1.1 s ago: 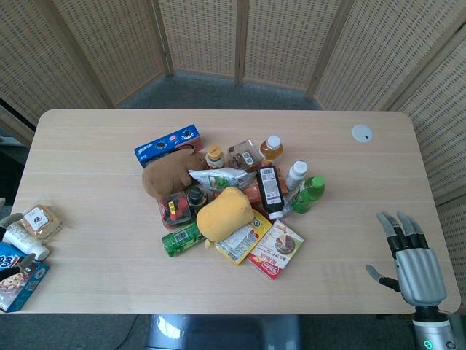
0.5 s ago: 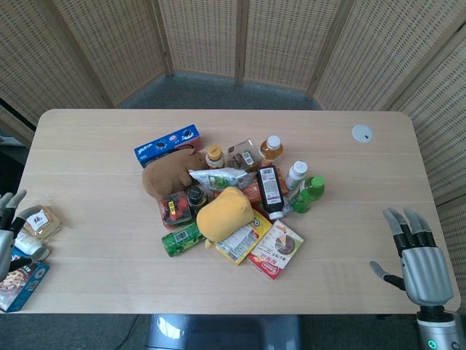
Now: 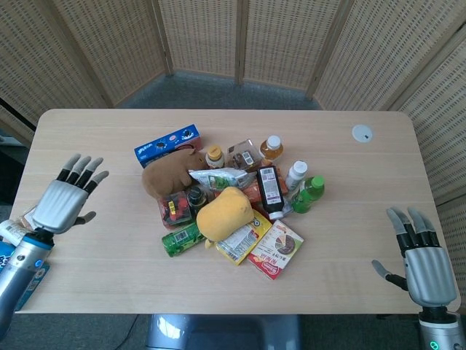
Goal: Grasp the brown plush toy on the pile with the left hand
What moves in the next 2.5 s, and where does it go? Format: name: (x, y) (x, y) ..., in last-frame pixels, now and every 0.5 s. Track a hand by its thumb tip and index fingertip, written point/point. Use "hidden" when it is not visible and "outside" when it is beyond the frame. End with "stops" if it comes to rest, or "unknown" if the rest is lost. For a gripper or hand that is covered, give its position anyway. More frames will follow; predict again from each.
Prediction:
brown plush toy: (173, 173) (173, 173) (173, 173) (173, 172) (173, 170) (175, 157)
left robot hand: (95, 214)/(108, 173) (129, 201)/(150, 159) (149, 198)/(170, 161) (156, 199)/(172, 166) (158, 197)/(171, 168) (154, 187)/(172, 157)

